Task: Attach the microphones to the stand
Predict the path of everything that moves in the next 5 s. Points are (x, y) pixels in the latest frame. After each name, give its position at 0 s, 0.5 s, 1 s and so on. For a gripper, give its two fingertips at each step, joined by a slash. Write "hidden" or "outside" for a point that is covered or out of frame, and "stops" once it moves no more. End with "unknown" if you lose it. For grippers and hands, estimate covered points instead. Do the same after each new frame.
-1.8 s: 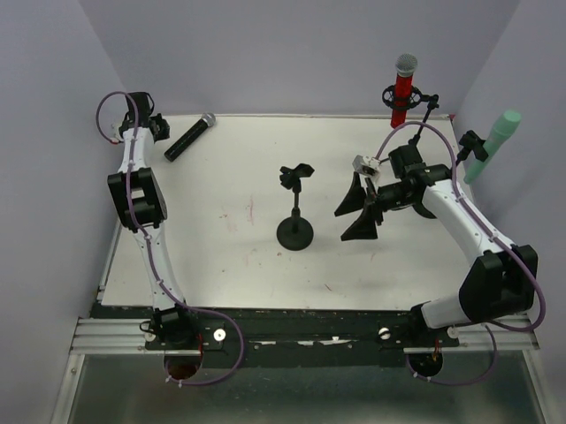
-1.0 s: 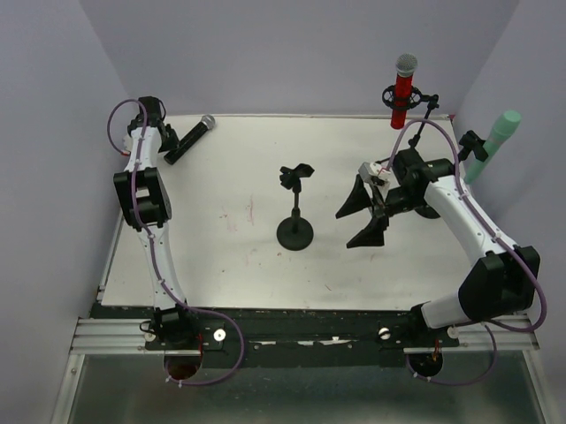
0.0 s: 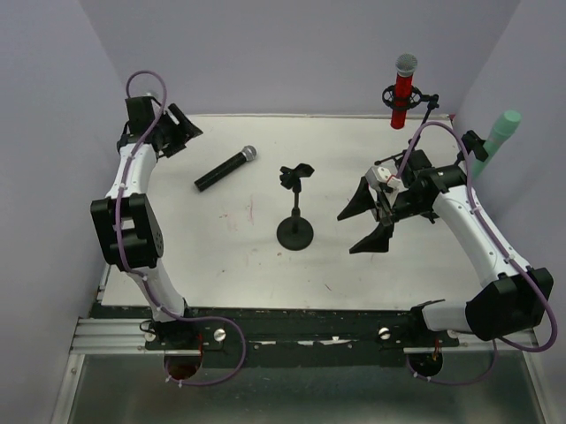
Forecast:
black microphone with silver head: (225, 168) (241, 186) (250, 203) (252, 210) (251, 211) (249, 211) (232, 200) (225, 165) (236, 113) (308, 91) (334, 94)
robot's left gripper: (185, 144)/(200, 131) (193, 182)/(215, 190) (225, 192)/(240, 206) (235, 204)/(247, 219) (232, 210)/(244, 221) (235, 214)/(244, 222) (220, 209)/(229, 212) (216, 182)/(227, 185) (227, 128)/(237, 134) (319, 118)/(325, 126) (337, 117)/(344, 125)
robot's right gripper: (349, 250)/(337, 219) (349, 250)/(337, 219) (349, 250)/(337, 219) (349, 250)/(337, 219) (350, 251)/(338, 219) (350, 251)/(338, 219) (350, 251)/(338, 219) (346, 244)/(338, 214) (335, 175)/(335, 147) (334, 163)/(329, 138) (337, 167)/(328, 147)

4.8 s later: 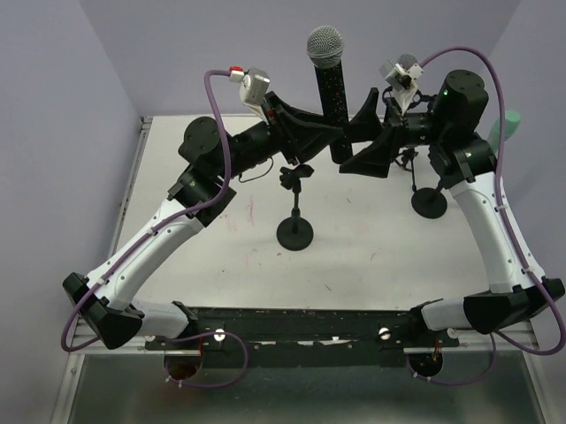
black microphone with silver head: (333, 93) (336, 97) (340, 101) (332, 124) (325, 146) (324, 155) (324, 155) (322, 155) (307, 159) (306, 164) (304, 163)
robot's left gripper: (334, 119)/(340, 127) (340, 121)/(346, 128) (342, 126)/(351, 135) (240, 151)/(265, 183) (258, 174)/(273, 203) (278, 168)/(286, 201) (284, 157)/(291, 188) (291, 171)/(292, 178) (290, 170)/(291, 179) (290, 171)/(291, 180) (285, 160)/(290, 192)
robot's right gripper: (339, 167)/(331, 141) (339, 165)/(329, 145) (337, 166)/(330, 155) (329, 164)/(326, 153) (330, 183)/(329, 168) (329, 192)/(328, 177) (329, 193)/(327, 178) (327, 193)/(326, 178) (316, 192)/(315, 179) (313, 197)/(312, 183) (313, 198)/(311, 184)

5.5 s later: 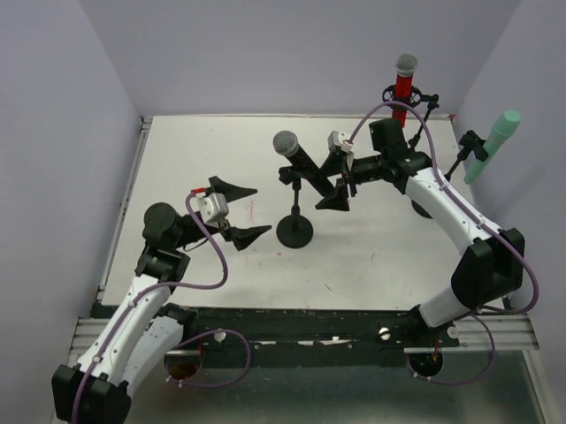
black microphone with silver head: (302, 163) (302, 163) (302, 163) (302, 163) (302, 163) (302, 163) (302, 163) (297, 160) (284, 154) (195, 99) (185, 96)
black round-base microphone stand: (295, 208) (295, 208) (295, 208) (295, 208) (295, 208) (295, 208) (295, 207) (289, 203) (272, 194) (205, 153) (197, 150)
robot's left gripper: (258, 190)/(271, 223) (249, 205)/(266, 228) (263, 216)/(280, 240) (265, 213)/(283, 237) (270, 206)/(289, 230) (282, 187)/(303, 211) (289, 182)/(306, 199) (298, 184)/(302, 188) (279, 174)/(279, 174) (195, 119)/(195, 119) (181, 116)/(181, 116)
robot's right gripper: (315, 206)/(314, 178) (320, 206)/(320, 177) (331, 203)/(332, 175) (344, 207)/(348, 176) (347, 228)/(350, 198) (347, 230)/(350, 201) (347, 232)/(349, 202) stops

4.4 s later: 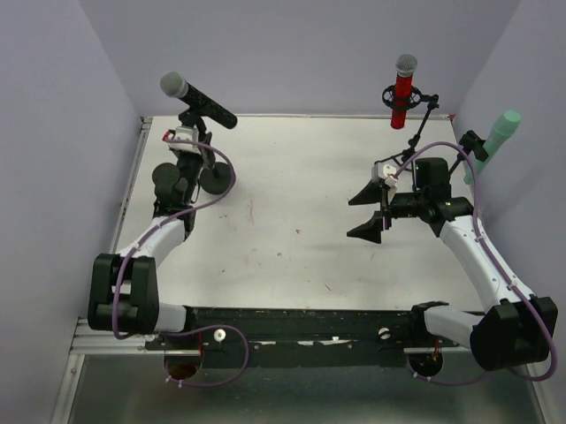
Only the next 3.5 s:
black microphone with silver head: (197, 100) (187, 97) (177, 94) (172, 92) stops
black round-base microphone stand: (206, 154) (199, 151) (191, 148) (187, 147) stops
robot's left gripper: (208, 131)/(208, 131) (179, 113)/(179, 113) (177, 120)/(187, 120) (165, 133)/(194, 132) (150, 158)/(181, 154) (202, 187)/(229, 199) (209, 204)/(235, 219) (208, 204)/(235, 218)
robot's right gripper: (347, 232)/(349, 203) (346, 232)/(348, 204) (346, 234)/(347, 207) (346, 234)/(347, 207) (348, 232)/(352, 203) (357, 206)/(373, 185) (359, 200)/(376, 186) (362, 193)/(378, 185)

